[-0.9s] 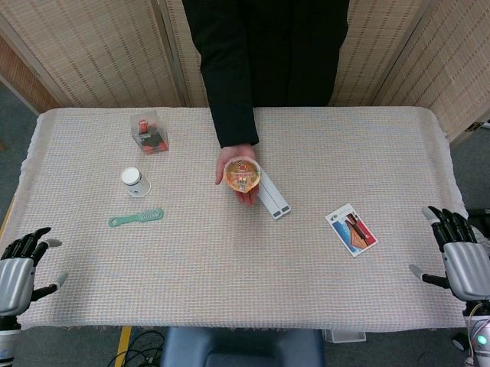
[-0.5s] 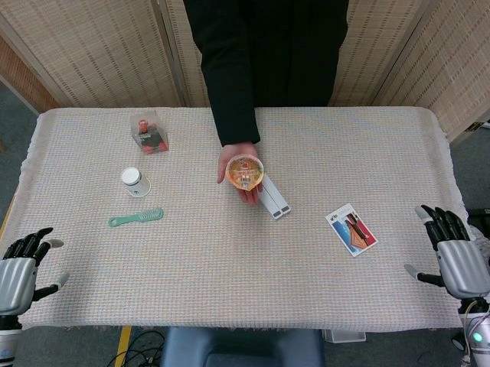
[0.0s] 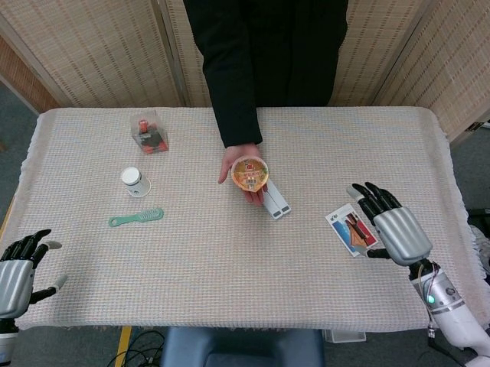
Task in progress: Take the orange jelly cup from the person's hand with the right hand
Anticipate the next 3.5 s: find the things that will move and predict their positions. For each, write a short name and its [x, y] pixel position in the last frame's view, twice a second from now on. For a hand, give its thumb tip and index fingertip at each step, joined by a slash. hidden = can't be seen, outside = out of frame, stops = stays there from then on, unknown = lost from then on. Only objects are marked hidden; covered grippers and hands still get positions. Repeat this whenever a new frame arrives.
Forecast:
orange jelly cup: [250, 174] [250, 175] [250, 176] [260, 177] [296, 181] [318, 187] [313, 193] [313, 193]
left robot hand: [66, 276]/[61, 245] [58, 282]/[52, 251] [51, 286]/[42, 255] [49, 288]/[41, 257] [53, 286]/[45, 255] [57, 285]/[50, 254] stops
right robot hand: [356, 247]/[348, 189] [286, 217]/[267, 161] [255, 206]/[233, 154] [260, 198]/[243, 158] [293, 199]/[280, 165] [313, 204]/[302, 172] [315, 208]/[304, 170] [325, 206]/[315, 163]
person's hand: [219, 183]/[250, 202] [216, 183]/[250, 204] [215, 183]/[250, 202] [216, 183]/[253, 203] [214, 182]/[251, 203] [211, 181]/[248, 203] stops

